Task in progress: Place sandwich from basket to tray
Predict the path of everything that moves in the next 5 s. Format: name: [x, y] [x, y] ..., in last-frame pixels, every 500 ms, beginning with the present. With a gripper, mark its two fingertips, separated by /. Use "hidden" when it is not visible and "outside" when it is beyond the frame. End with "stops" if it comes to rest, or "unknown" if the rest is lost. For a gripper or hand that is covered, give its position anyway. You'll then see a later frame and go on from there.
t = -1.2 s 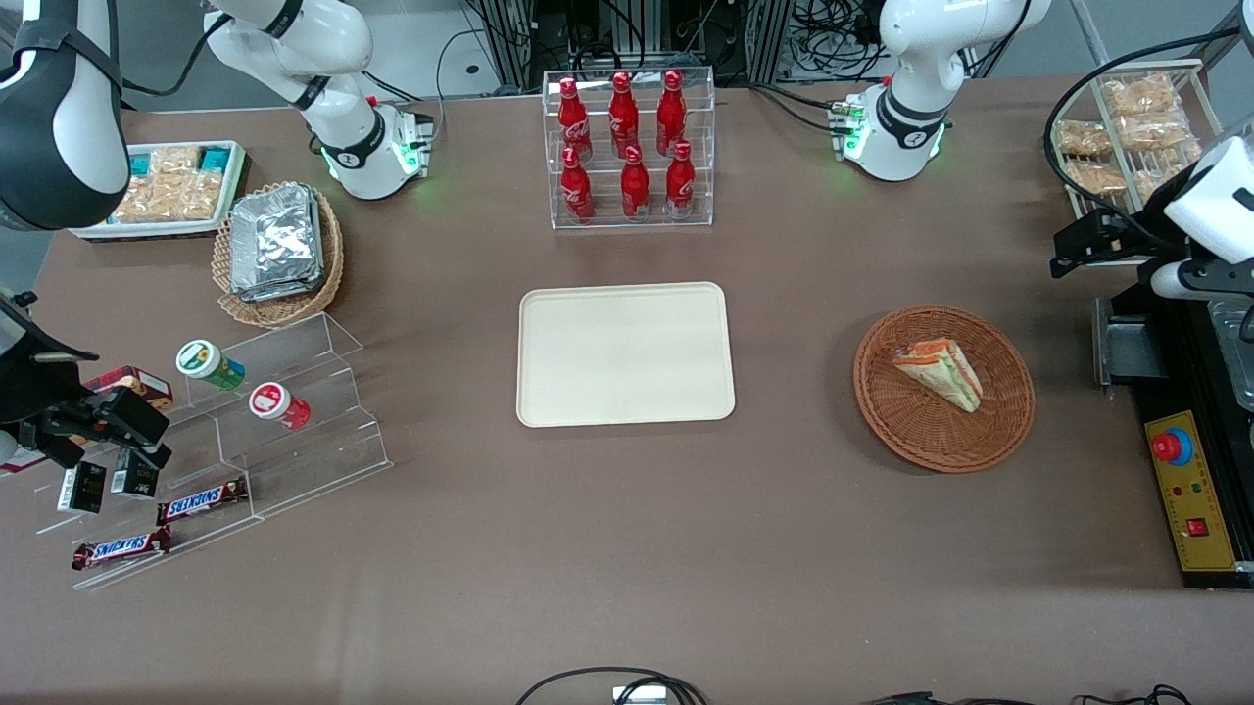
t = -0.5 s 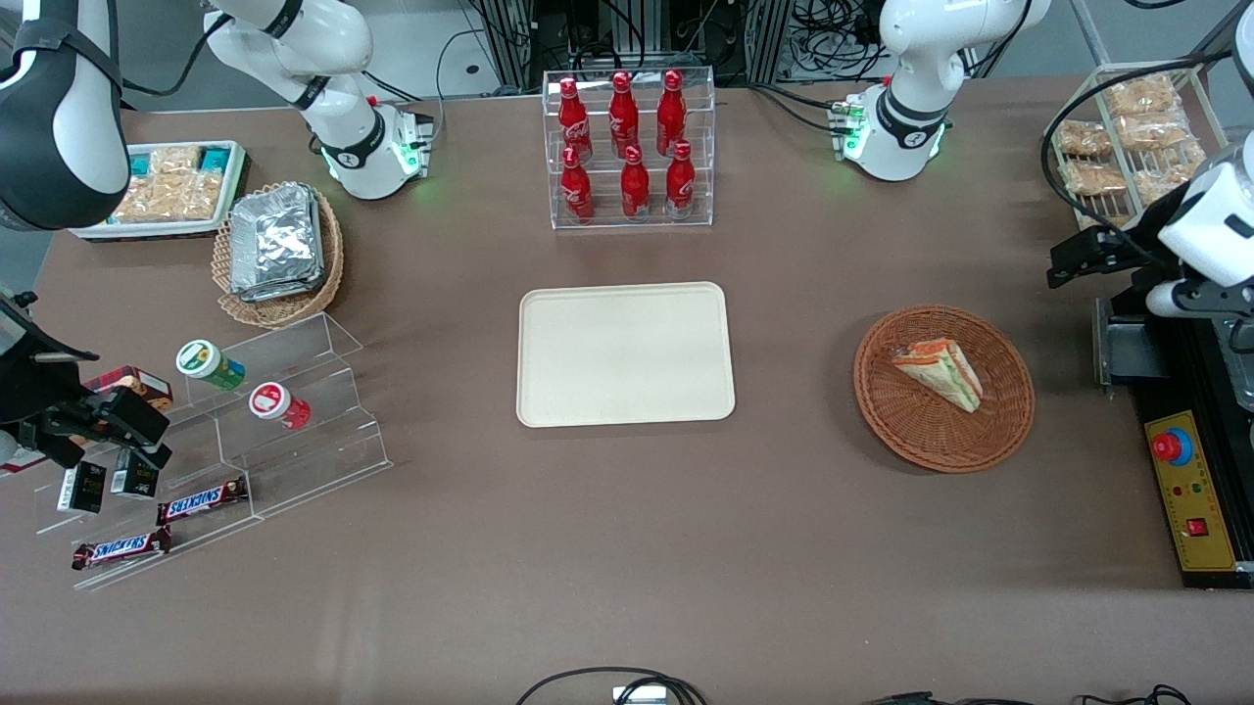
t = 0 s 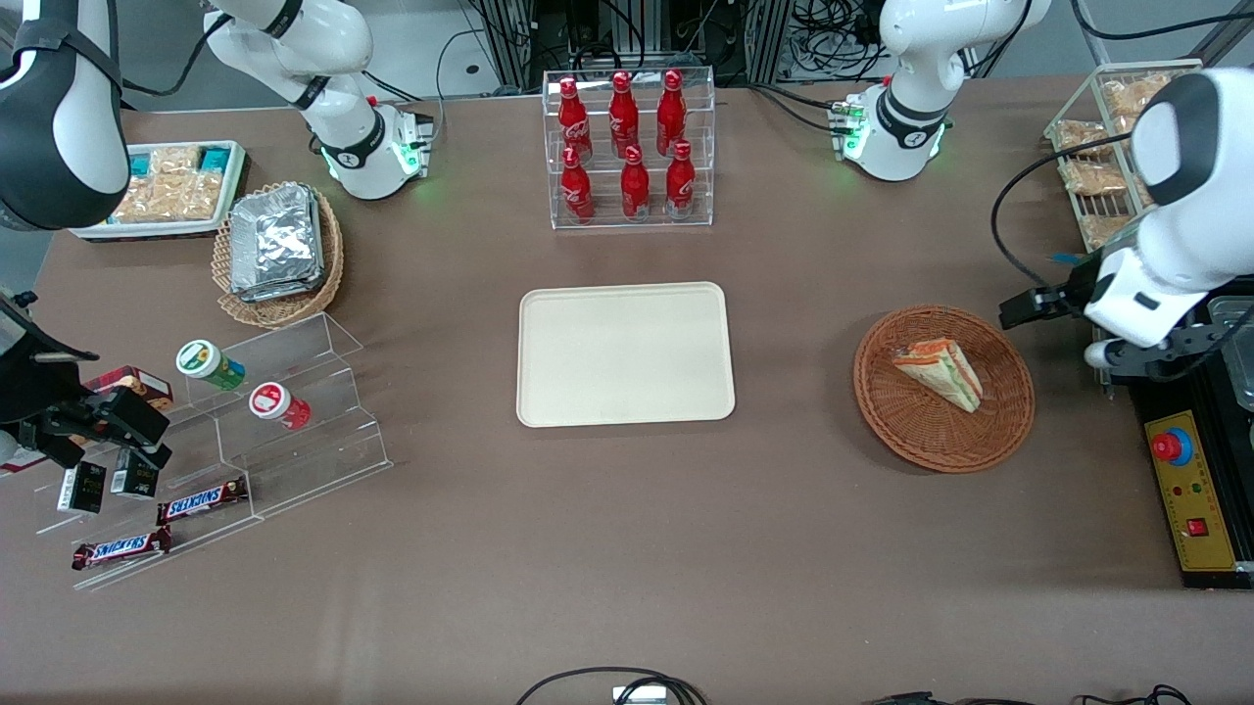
wrapped triangular sandwich: [943, 372] [943, 372] [943, 372] [943, 372] [943, 372] [943, 372] [943, 372] [952, 366] [963, 359] [923, 358] [823, 355]
gripper: [1005, 324]/[1070, 312] [971, 347]/[1020, 321] [952, 352]/[994, 324] [942, 361]/[979, 330] [938, 366]/[974, 334] [930, 369]/[964, 339] [926, 371]/[960, 341] [919, 375]/[949, 348] [931, 366]/[946, 353] [924, 340]/[935, 334] [799, 329]/[812, 328]

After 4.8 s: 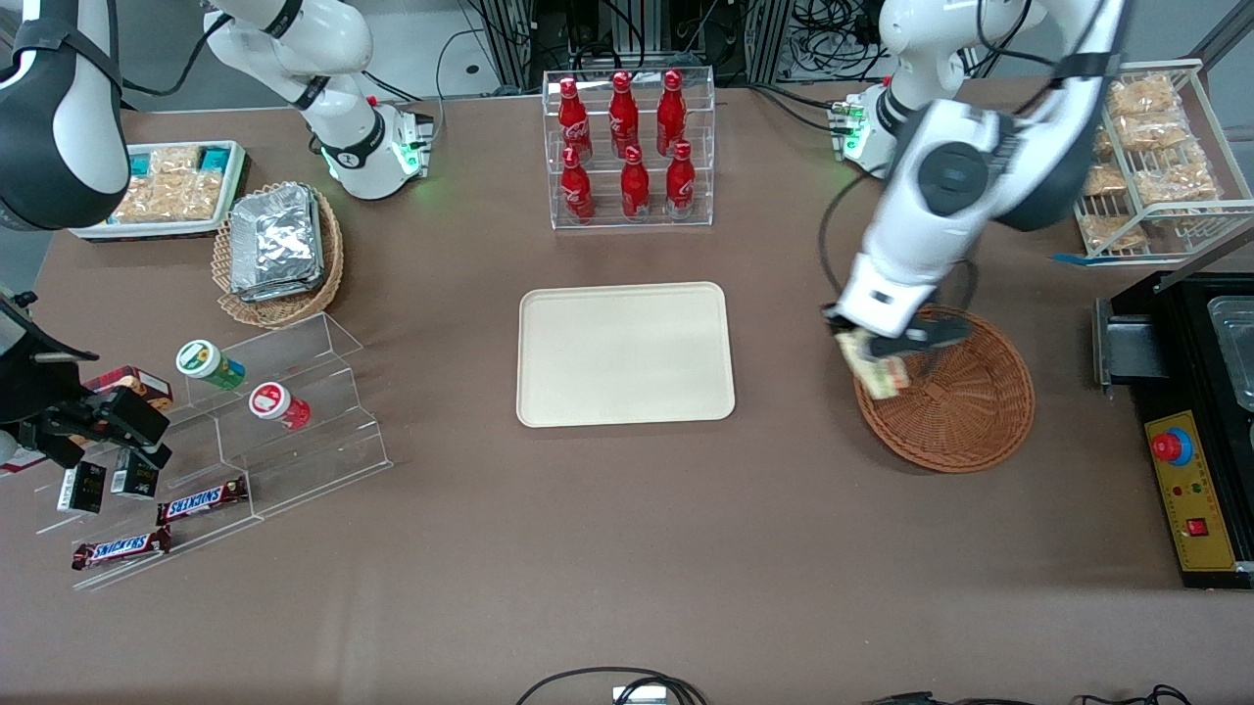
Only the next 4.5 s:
wrapped triangular sandwich: [872, 360] [756, 348] [723, 345] [693, 343] [692, 343] hidden [688, 337] stops
gripper: [851, 335]/[864, 331] [740, 316]/[752, 317] [695, 302]/[706, 305] [686, 317]/[696, 319] [679, 320]/[696, 323] [671, 336]/[722, 340] [699, 374]/[758, 365] [831, 418]/[891, 391] [898, 412]/[960, 382] [1030, 357]/[1105, 337]

